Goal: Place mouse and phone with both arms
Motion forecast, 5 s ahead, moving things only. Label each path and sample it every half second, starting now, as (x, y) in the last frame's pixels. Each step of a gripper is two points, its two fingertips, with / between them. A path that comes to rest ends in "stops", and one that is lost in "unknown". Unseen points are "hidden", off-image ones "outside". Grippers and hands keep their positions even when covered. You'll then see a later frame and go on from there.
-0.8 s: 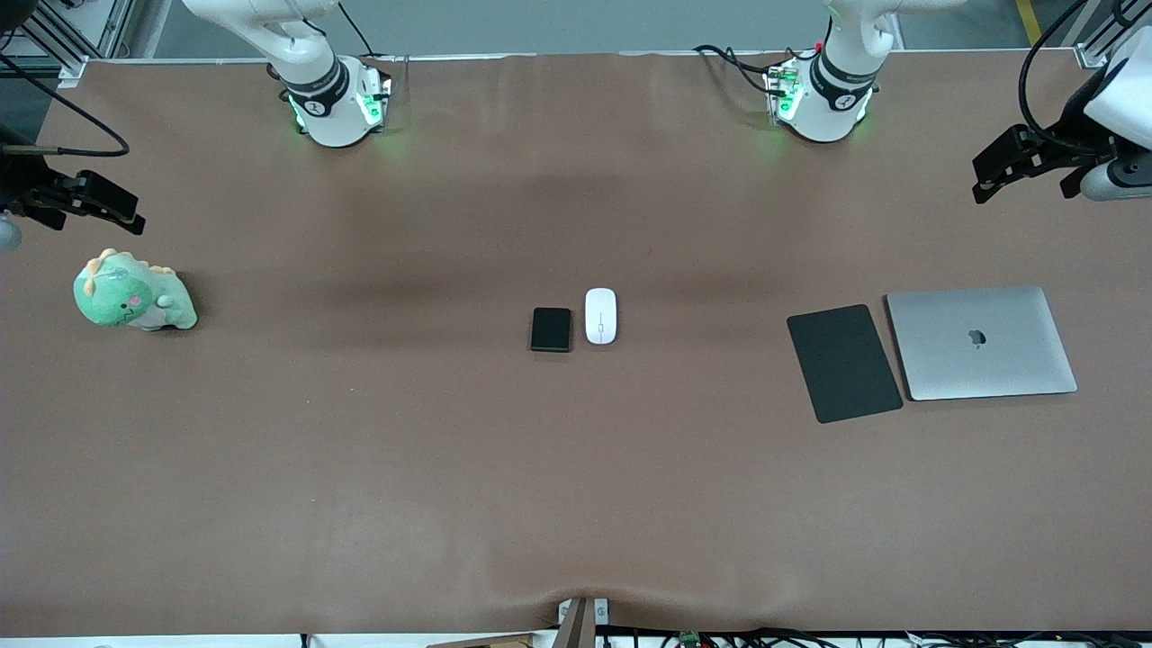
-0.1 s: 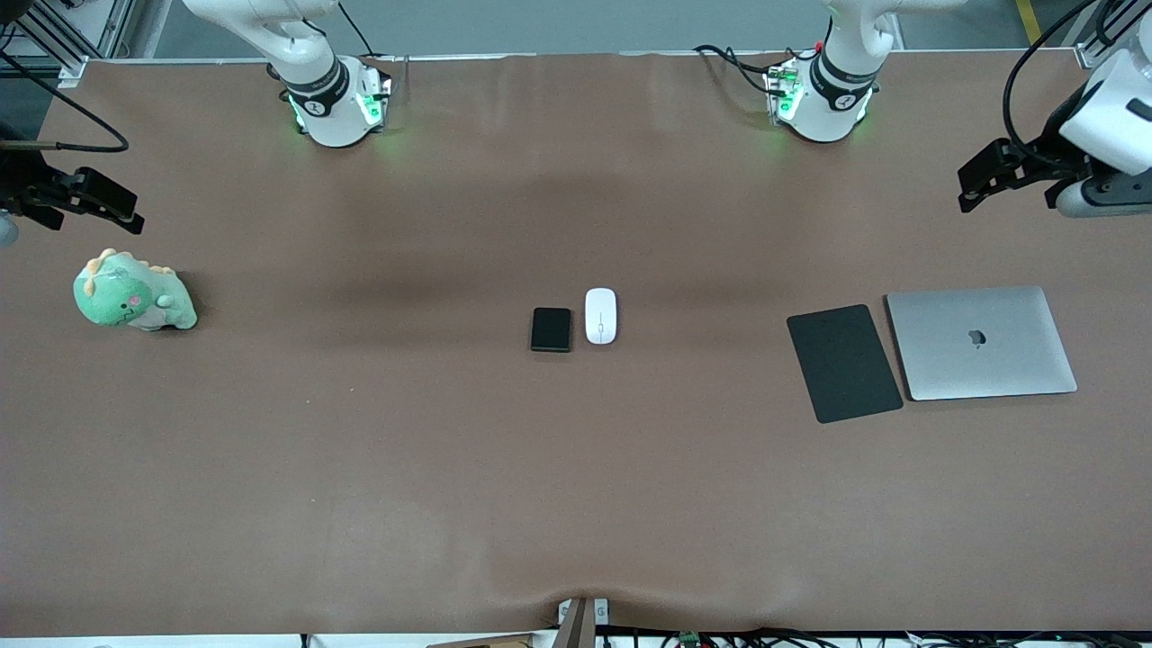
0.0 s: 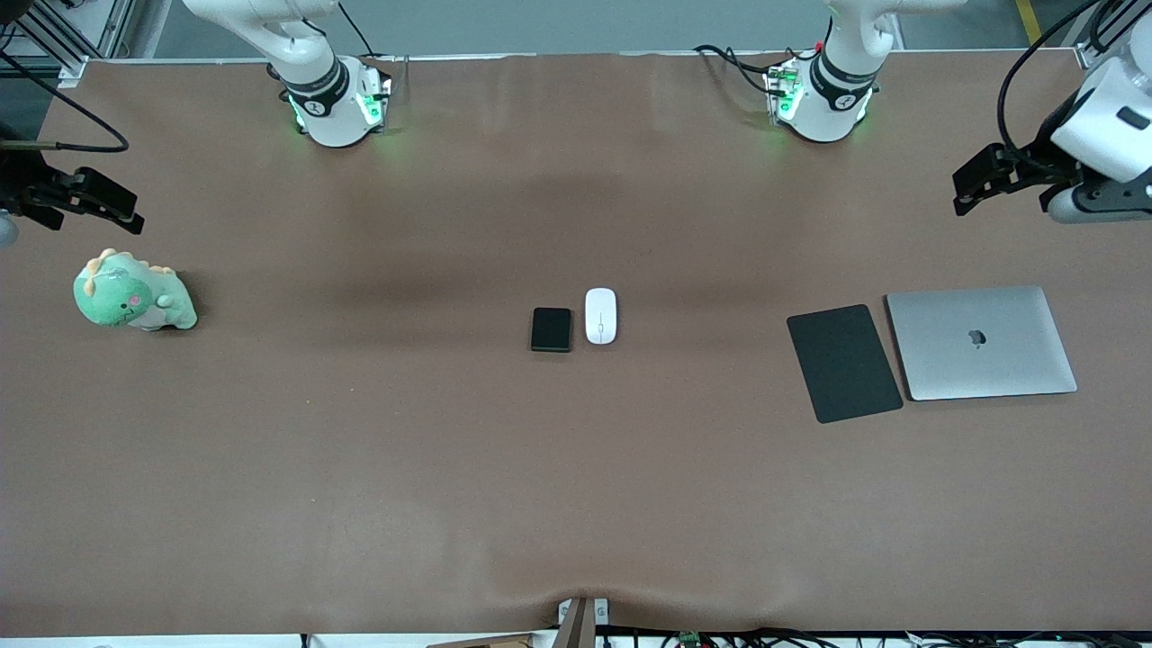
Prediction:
robot's left gripper: (959, 210)/(1037, 207) (822, 273)/(892, 282) (655, 302)/(713, 302) (585, 313)/(635, 313) (578, 311)/(618, 311) (580, 308)/(617, 309) (592, 312)/(622, 312) (726, 341)/(762, 340) (835, 356)/(870, 356) (833, 357)/(865, 357) (829, 364)/(867, 365)
robot's right gripper: (65, 224)/(139, 228) (71, 220)/(144, 223) (96, 213)/(167, 215) (107, 215)/(179, 215) (195, 242)/(263, 240) (302, 272)/(363, 270) (346, 304)/(403, 303) (412, 317)/(465, 315) (498, 334)/(547, 335) (513, 339)/(560, 342) (522, 337)/(568, 341)

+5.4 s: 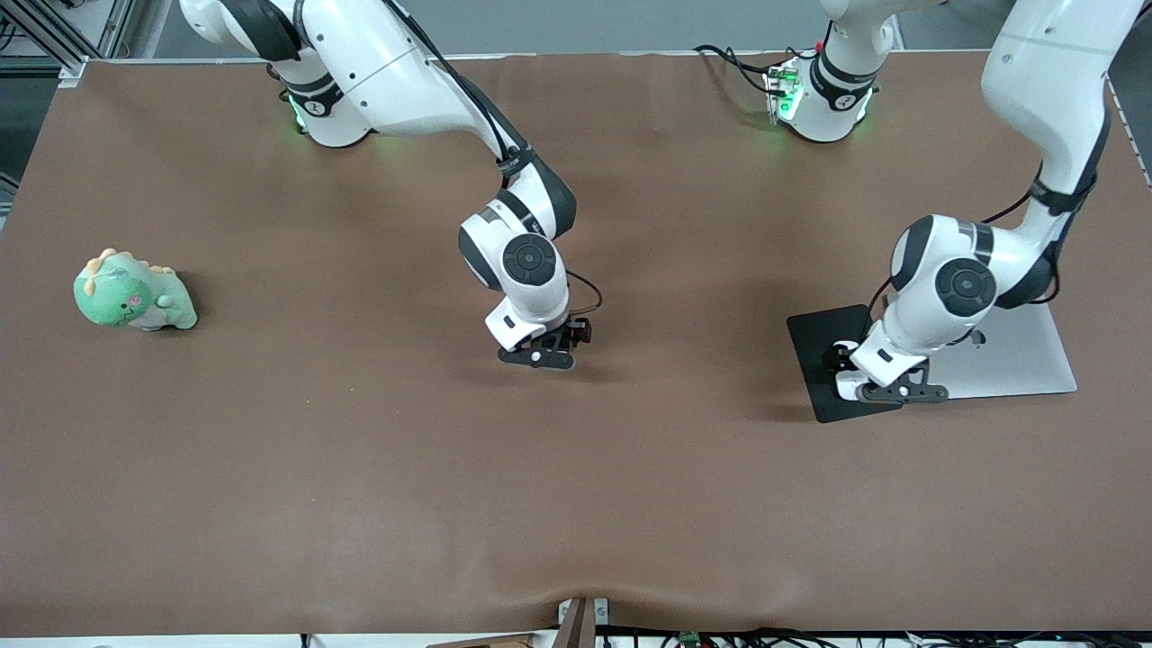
small black phone: hidden hidden hidden hidden (326, 364) (299, 359) (255, 350) (220, 343) stops
robot's left gripper: (835, 372)/(885, 374) (915, 357)/(983, 351) (980, 309)/(1063, 297) (954, 251)/(1037, 241) (962, 242)/(1041, 232) (959, 244)/(1038, 234) (963, 232)/(1043, 222) stops
robot's right gripper: (528, 337)/(574, 341) (527, 337)/(572, 342) (533, 339)/(571, 344) (515, 360)/(553, 369) (348, 375)/(388, 386) (247, 368)/(288, 373) (207, 365)/(246, 365) (196, 354)/(233, 355) (202, 348)/(240, 350) (177, 356)/(224, 357) (131, 329)/(189, 328)

